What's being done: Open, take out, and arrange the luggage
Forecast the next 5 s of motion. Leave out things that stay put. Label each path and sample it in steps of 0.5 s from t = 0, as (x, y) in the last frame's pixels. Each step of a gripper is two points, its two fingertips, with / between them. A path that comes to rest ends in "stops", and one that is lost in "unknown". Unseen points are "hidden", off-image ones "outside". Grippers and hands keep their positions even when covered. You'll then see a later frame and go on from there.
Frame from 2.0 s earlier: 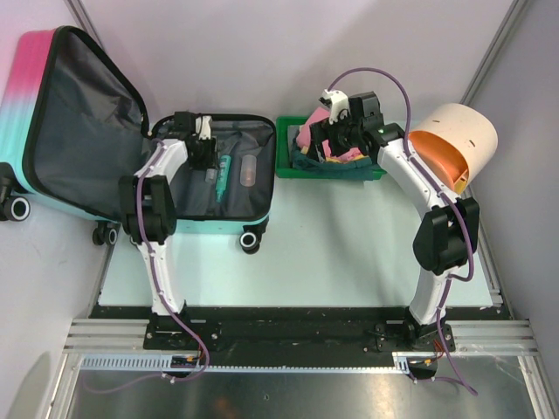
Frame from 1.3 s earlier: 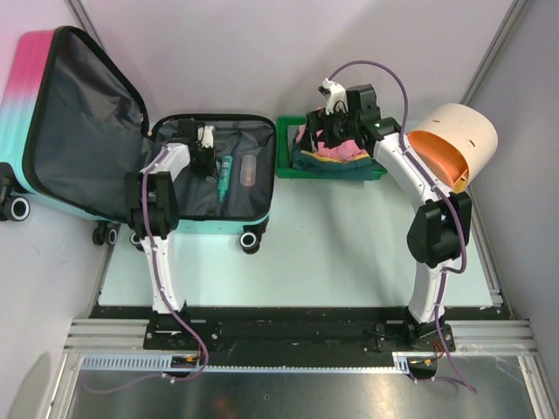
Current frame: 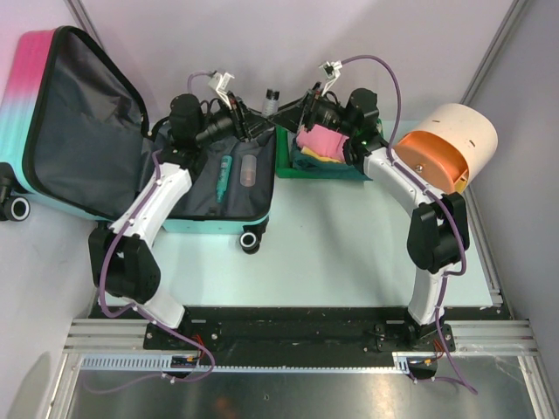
small clear bottle with black cap: (269, 105) (279, 110) (334, 107) (399, 131) (437, 146) hidden hidden hidden hidden hidden hidden
robot's left gripper: (272, 118)/(276, 121) (283, 123)/(288, 126) (274, 127)/(289, 137) (270, 134)/(286, 144) (270, 134)/(286, 144) (270, 134)/(285, 144) (269, 134)/(285, 144) (269, 136)/(285, 145) (266, 135)/(282, 144) (263, 135)/(280, 143) (263, 136)/(278, 146)
robot's right gripper: (269, 117)/(278, 110) (271, 106)/(277, 103) (320, 94)/(327, 91) (402, 116)/(413, 110) (423, 138)/(434, 132) (418, 142)/(442, 129) (413, 153)/(420, 149) (422, 150)/(425, 149) (433, 137)/(436, 136) (428, 139)/(437, 132) (392, 194)/(401, 176)

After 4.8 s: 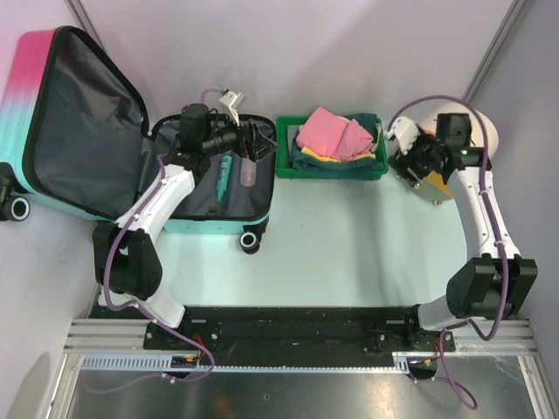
orange drawer: (437, 153) (437, 153) (437, 153) (437, 153) (437, 153) (437, 153) (439, 153) (451, 150) stops
robot's left gripper: (262, 136)/(278, 145) (263, 136)/(278, 147) (262, 141)/(277, 151) (260, 141)/(276, 151) (260, 142)/(276, 152) (259, 142)/(275, 152) (259, 142)/(275, 152) (259, 143)/(275, 153) (259, 143)/(275, 153) (261, 144)/(276, 154) (263, 147)/(278, 157)
robot's right gripper: (399, 173)/(413, 154) (402, 201)/(403, 183) (407, 194)/(404, 178) (411, 195)/(408, 183) (394, 186)/(394, 186) (405, 201)/(401, 186) (415, 199)/(413, 185) (419, 194)/(417, 183) (400, 193)/(396, 178) (433, 105)/(455, 89) (475, 123)/(499, 126)

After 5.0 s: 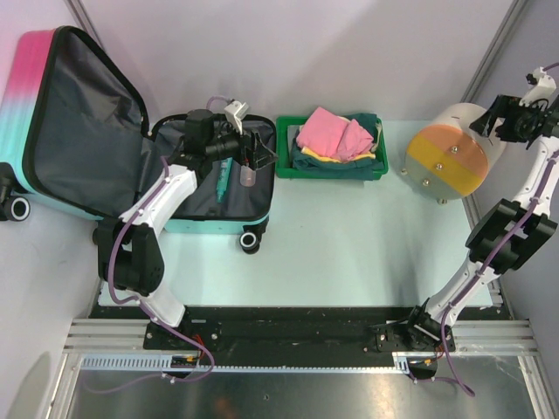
round cream drawer cabinet: (455, 152) (455, 152) (441, 152) (437, 157) (435, 159) (435, 159) (439, 164) (446, 174) (444, 174) (445, 174) (434, 177)
orange drawer: (454, 149) (454, 149) (430, 151) (420, 148) (416, 147) (416, 147) (423, 157) (435, 174) (440, 179) (439, 179) (431, 185)
grey-green drawer: (429, 180) (429, 180) (414, 181) (405, 178) (401, 177) (401, 177) (407, 187) (419, 203) (422, 207) (422, 207) (414, 214)
robot's left gripper: (263, 147)/(278, 157) (263, 147)/(278, 157) (263, 148)/(278, 157) (263, 148)/(278, 157) (263, 149)/(278, 158) (261, 152)/(276, 161) (259, 154)/(275, 163) stops
robot's right gripper: (473, 125)/(497, 128) (469, 132)/(489, 140) (439, 130)/(455, 139) (432, 131)/(449, 137) (367, 127)/(389, 109) (389, 109)/(413, 97) (394, 121)/(414, 117) (387, 144)/(405, 143) (430, 116)/(455, 117) (452, 126)/(477, 129) (420, 118)/(442, 119)

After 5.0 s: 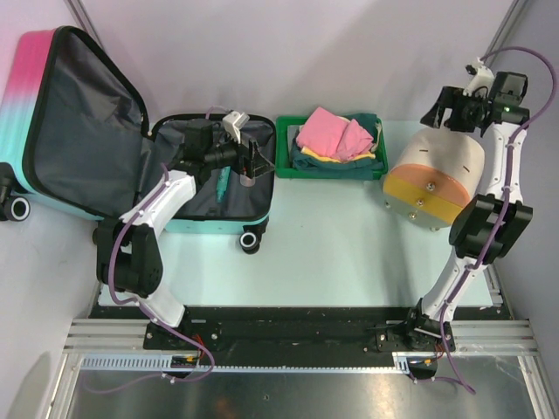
round cream drawer cabinet: (434, 177) (434, 177) (434, 177) (434, 177) (434, 177) (432, 175) (426, 171) (425, 170) stops
orange drawer: (431, 185) (431, 185) (431, 185) (431, 185) (431, 185) (426, 182) (414, 174) (411, 173) (411, 173) (411, 173) (406, 174)
grey-green drawer: (414, 214) (414, 214) (414, 214) (414, 214) (414, 214) (410, 211) (399, 204) (397, 203) (397, 203) (397, 203) (392, 203)
robot's right gripper: (423, 120)/(445, 122) (366, 181)/(372, 158) (376, 207)/(378, 195) (373, 174)/(376, 161) (437, 166)/(464, 143) (450, 214)/(471, 198) (429, 210)/(444, 193) (376, 230)/(374, 208) (385, 214)/(377, 200) (395, 214)/(389, 202) (391, 208)/(388, 203)

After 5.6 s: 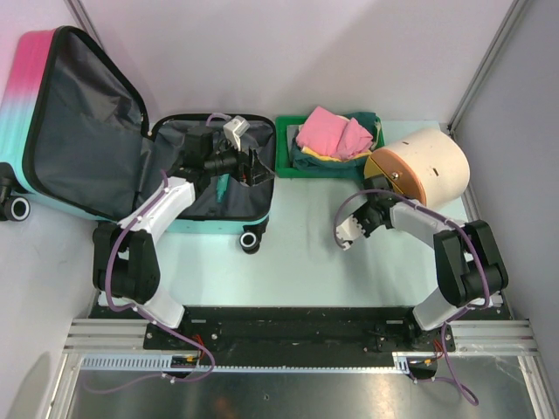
grey-green drawer: (385, 204) (385, 204) (385, 204) (385, 204) (385, 204) (385, 204) (385, 204) (378, 207) (370, 209) stops
robot's left gripper: (260, 165)/(274, 174) (267, 163)/(281, 173) (318, 174)/(329, 185) (366, 205)/(376, 211) (374, 212)/(384, 214) (380, 206)/(387, 207) (382, 208)/(382, 208) (363, 215)/(363, 215) (349, 219)/(352, 220) (316, 191)/(328, 199) (237, 157)/(255, 155)
robot's right gripper: (368, 212)/(368, 212) (359, 216)/(347, 200) (390, 143)/(409, 121) (410, 154)/(428, 149) (410, 152)/(426, 149) (410, 151)/(425, 149) (411, 151)/(425, 149) (419, 147)/(432, 145) stops

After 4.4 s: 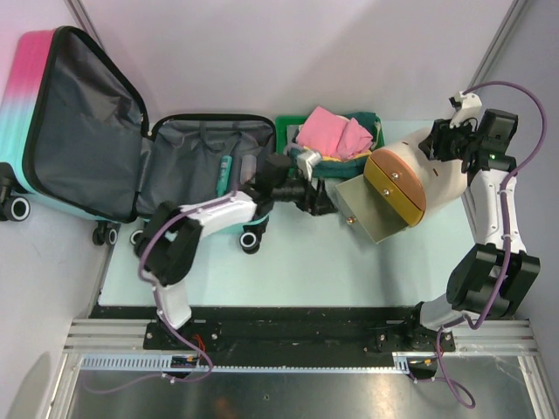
translucent pink bottle: (248, 170) (248, 170) (248, 170) (260, 155) (313, 171) (361, 195) (381, 209) (380, 208) (385, 205) hidden hidden
grey-green drawer: (370, 209) (370, 209) (370, 209) (370, 209) (370, 209) (370, 209) (370, 209) (370, 209) (375, 208) (383, 206) (390, 207)
robot's left gripper: (324, 202)/(337, 209) (236, 151)/(254, 149) (240, 176)/(256, 173) (246, 175)/(256, 173) (317, 175)/(327, 173) (361, 199)/(370, 197) (350, 195)/(368, 194) (334, 200)/(337, 202) (349, 211)/(355, 214) (362, 199)/(374, 204) (366, 197)/(381, 204)
robot's right gripper: (421, 146)/(434, 144) (420, 145)/(432, 143) (417, 145)/(430, 142) (417, 145)/(430, 142) (417, 145)/(430, 142) (417, 146)/(429, 143) (417, 147)/(430, 143) (423, 151)/(436, 148) (424, 149)/(426, 148) (420, 149)/(421, 148) (416, 149)/(418, 148)

